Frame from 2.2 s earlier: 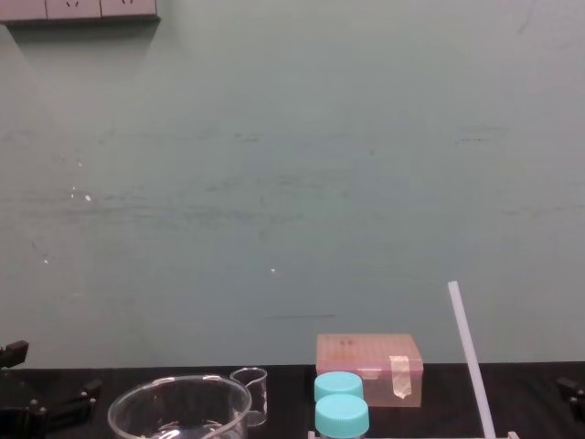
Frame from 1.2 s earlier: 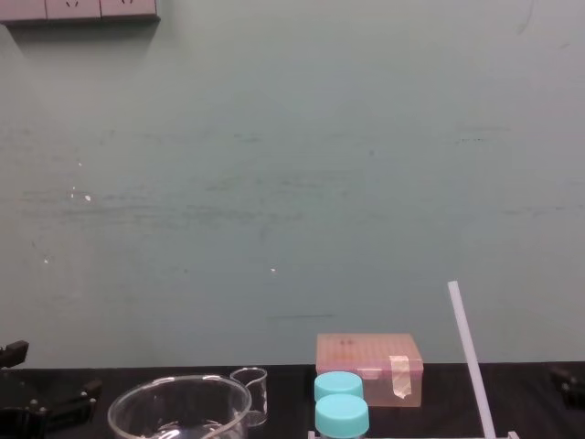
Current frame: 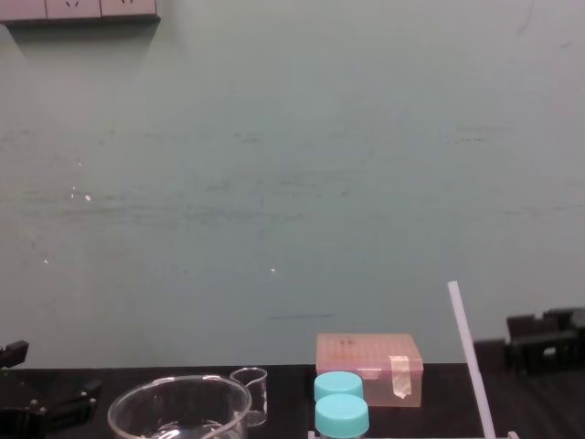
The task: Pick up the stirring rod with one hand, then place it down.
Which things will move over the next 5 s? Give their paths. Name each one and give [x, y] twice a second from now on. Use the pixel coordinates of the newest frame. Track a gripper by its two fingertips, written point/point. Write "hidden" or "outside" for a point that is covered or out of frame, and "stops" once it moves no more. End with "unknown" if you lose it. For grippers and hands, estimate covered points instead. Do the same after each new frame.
white stirring rod: [484, 412] [484, 412] [484, 412] [484, 412] [484, 412] [484, 412] [486, 408] [488, 390] [498, 306] [512, 237] [507, 221]
right gripper: [477, 356]/[511, 329] [467, 371]/[494, 343] [456, 386]/[476, 356] [438, 367]/[480, 340] [441, 364]/[475, 343] [453, 359]/[469, 349] [460, 350]/[470, 343] [468, 325]/[475, 320] [490, 235]/[497, 233] [510, 167]/[517, 166] [504, 159]/[513, 158]

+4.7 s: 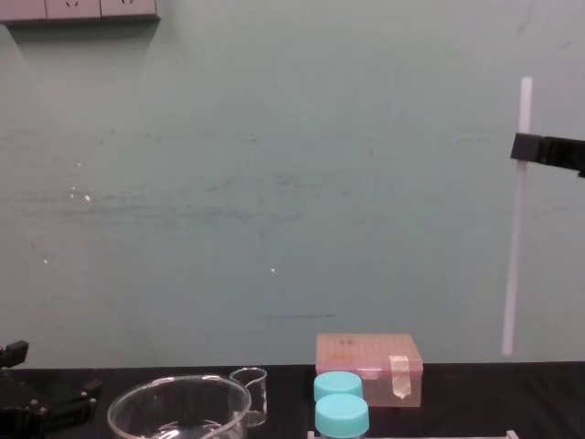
white stirring rod: [517, 216] [499, 224] [478, 226] stops
right gripper: [516, 146]/[524, 146] [495, 167]/[506, 165] [473, 174]/[485, 171] [469, 175]/[481, 173] stops

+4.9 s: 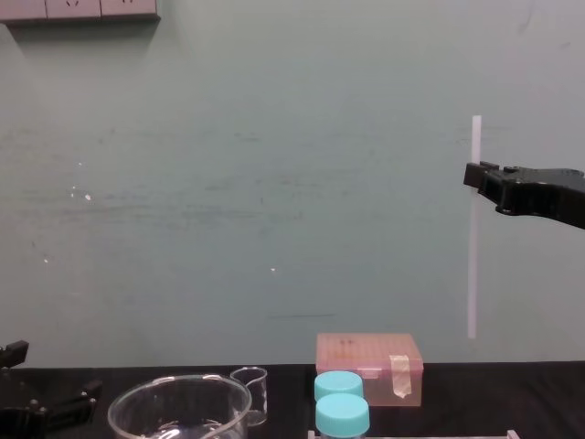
white stirring rod: [473, 227] [473, 227] [473, 227] [473, 227] [477, 209] [513, 212] [532, 260] [530, 308] [522, 337] [512, 372] [503, 400]
right gripper: [469, 176]/[481, 173] [469, 176]/[481, 173] [469, 176]/[481, 173] [469, 176]/[481, 173] [475, 154]/[486, 152] [513, 147]/[523, 146] [532, 191]/[542, 188] [530, 239]/[540, 235] [521, 268]/[532, 263] [509, 304]/[520, 299] [499, 334]/[509, 328]

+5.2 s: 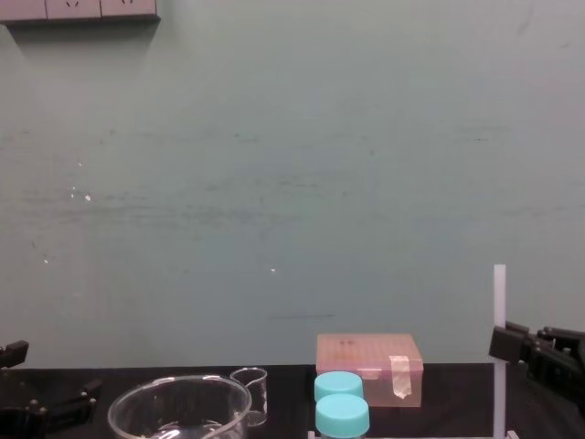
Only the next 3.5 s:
white stirring rod: [499, 408] [501, 417] [490, 415] stops
right gripper: [495, 343]/[505, 336] [492, 355]/[503, 347] [484, 360]/[497, 346] [478, 366]/[499, 339] [477, 294]/[506, 269] [486, 194]/[538, 185] [498, 228]/[573, 222] [499, 284]/[574, 275]

